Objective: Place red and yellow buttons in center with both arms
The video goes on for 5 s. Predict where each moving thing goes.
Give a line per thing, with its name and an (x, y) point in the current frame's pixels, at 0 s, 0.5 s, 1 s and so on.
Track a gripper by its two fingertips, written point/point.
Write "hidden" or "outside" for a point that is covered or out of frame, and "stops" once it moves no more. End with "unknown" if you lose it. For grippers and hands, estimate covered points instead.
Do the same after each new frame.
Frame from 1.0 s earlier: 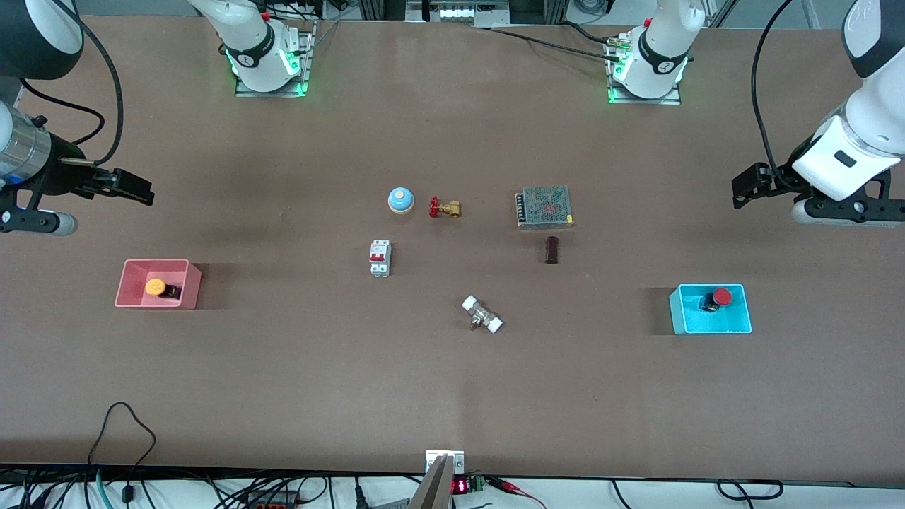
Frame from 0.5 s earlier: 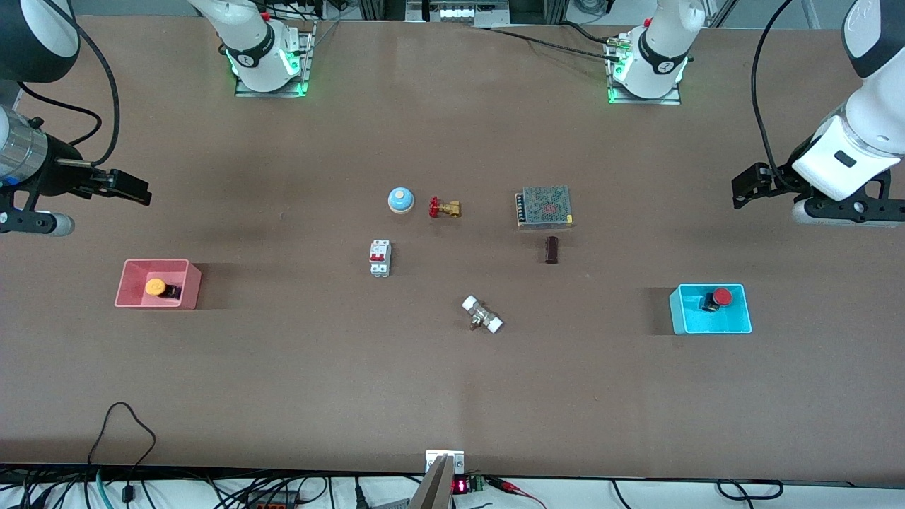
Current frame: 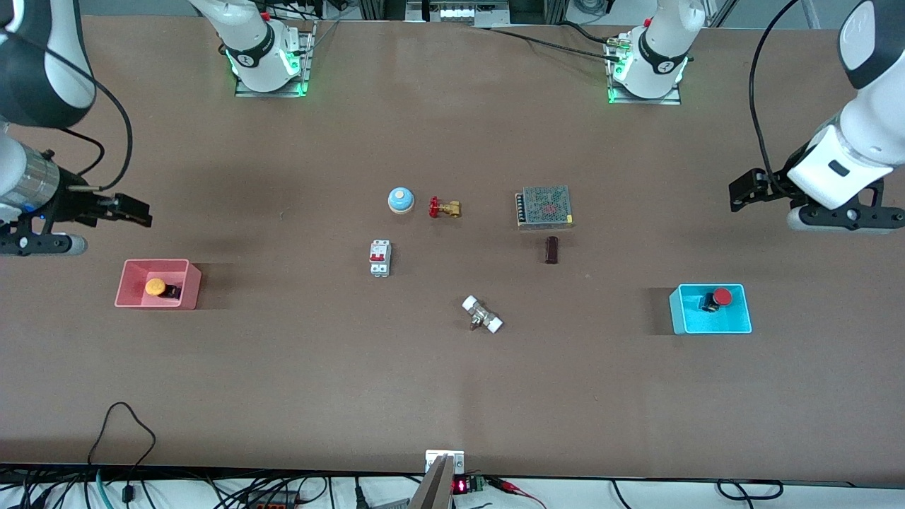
yellow push button: (161, 288) (161, 288) (161, 288) (161, 288) (161, 288) (161, 288) (161, 288) (161, 289) (153, 287) (155, 269) (245, 256)
red push button: (718, 300) (718, 300) (718, 300) (718, 300) (706, 299) (676, 296) (646, 294) (592, 296) (542, 305) (548, 308) (554, 307)
robot's left gripper: (734, 207)/(789, 209) (730, 234)/(781, 235) (712, 289)/(756, 287) (704, 306)/(743, 305) (700, 299)/(728, 299) (719, 308)/(736, 307) (709, 302)/(728, 303) (586, 299)/(603, 296) (542, 307)/(557, 303) (540, 313)/(569, 303) (561, 309)/(603, 302)
robot's right gripper: (96, 223)/(146, 223) (113, 266)/(158, 264) (124, 282)/(166, 277) (132, 285)/(172, 282) (139, 284)/(177, 283) (141, 286)/(179, 285) (147, 287)/(179, 286) (156, 288)/(173, 287) (149, 290)/(166, 289) (141, 263)/(160, 262) (241, 256)/(260, 256)

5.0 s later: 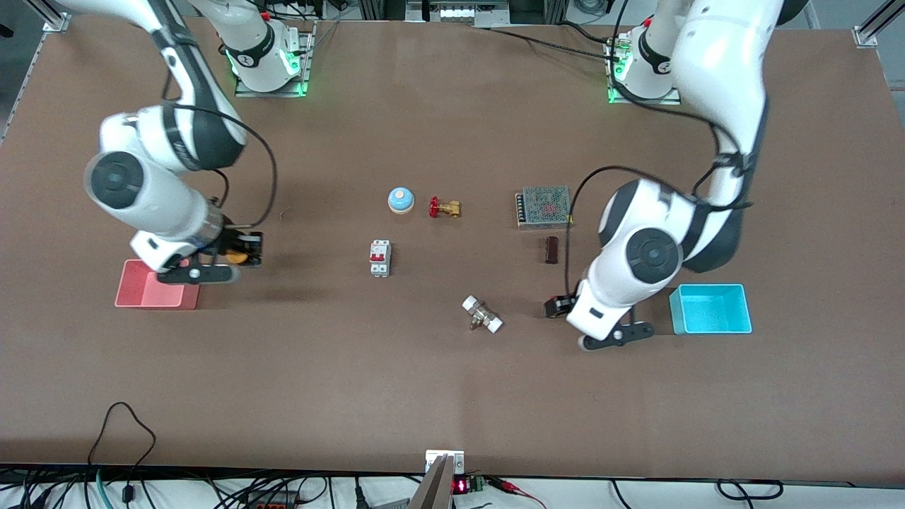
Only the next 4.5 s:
yellow push button: (242, 255) (283, 274) (290, 276) stops
robot's left gripper: (556, 311)/(597, 302) (659, 277)/(711, 284) (704, 217)/(759, 226) (707, 203)/(761, 212) (727, 211)/(783, 216) (738, 211)/(794, 215) stops
robot's right gripper: (236, 255)/(255, 254) (275, 273)/(292, 273) (283, 276)/(299, 275) (272, 279)/(307, 277) (191, 272)/(233, 277) (103, 214)/(155, 220) (100, 205)/(152, 212) stops

